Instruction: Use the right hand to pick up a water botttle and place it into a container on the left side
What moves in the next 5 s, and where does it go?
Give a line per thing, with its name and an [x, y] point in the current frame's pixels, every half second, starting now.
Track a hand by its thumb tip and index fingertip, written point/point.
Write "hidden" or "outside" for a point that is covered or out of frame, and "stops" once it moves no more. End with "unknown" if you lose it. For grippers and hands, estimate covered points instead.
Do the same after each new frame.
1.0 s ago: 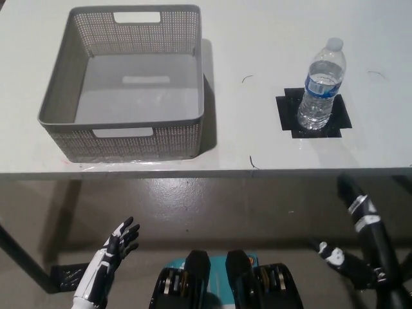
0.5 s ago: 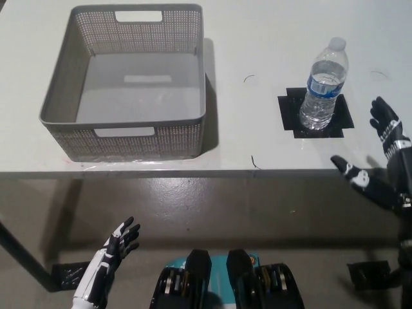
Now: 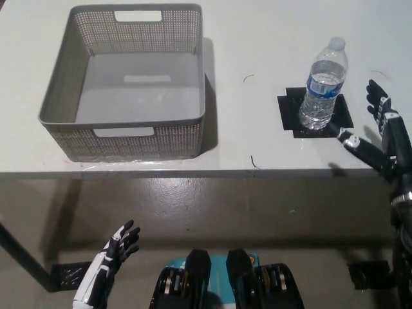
clear water bottle with blue label: [324, 87] [322, 86] [316, 82] [299, 62] [261, 1] [178, 18] [151, 39] [153, 71] [160, 70] stops
left robot hand: [113, 239]/[132, 221] [114, 240]/[133, 221] [116, 240]/[135, 221] [118, 238]/[136, 219] [119, 239]/[138, 220] [122, 238]/[141, 220] [124, 235]/[143, 217] [125, 232]/[145, 214] [126, 231]/[147, 212] [126, 232]/[147, 214] [123, 243]/[143, 225]
right robot hand: [329, 124]/[371, 80] [318, 103]/[357, 72] [299, 93]/[334, 76] [282, 65]/[320, 55] [254, 0]/[290, 0] [158, 20]/[199, 0] [128, 43]/[166, 15] [122, 53]/[160, 8] [138, 17]/[191, 0] [223, 76]/[268, 19] [270, 198]/[313, 146]

